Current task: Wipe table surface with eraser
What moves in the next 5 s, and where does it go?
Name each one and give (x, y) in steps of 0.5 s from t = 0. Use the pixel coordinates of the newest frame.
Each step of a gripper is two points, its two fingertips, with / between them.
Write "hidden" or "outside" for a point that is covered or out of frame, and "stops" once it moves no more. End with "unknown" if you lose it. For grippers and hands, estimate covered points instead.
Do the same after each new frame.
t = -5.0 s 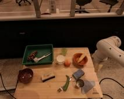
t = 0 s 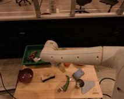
robot's right gripper: (64, 73)/(56, 62) (62, 73)/(53, 62) (60, 73)/(51, 63) (59, 73)/(49, 64) (58, 74)/(48, 65) (57, 74)/(47, 65) (56, 74)/(46, 66) (56, 75)/(46, 67) (56, 76)/(46, 68) (57, 77)/(47, 69) (57, 79)/(47, 71)

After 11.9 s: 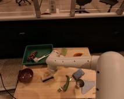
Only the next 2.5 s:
robot's right gripper: (56, 80)/(48, 71) (54, 81)/(47, 71) (52, 82)/(47, 71) (50, 80)/(48, 75) (50, 78)/(50, 77) (51, 76)/(50, 76)

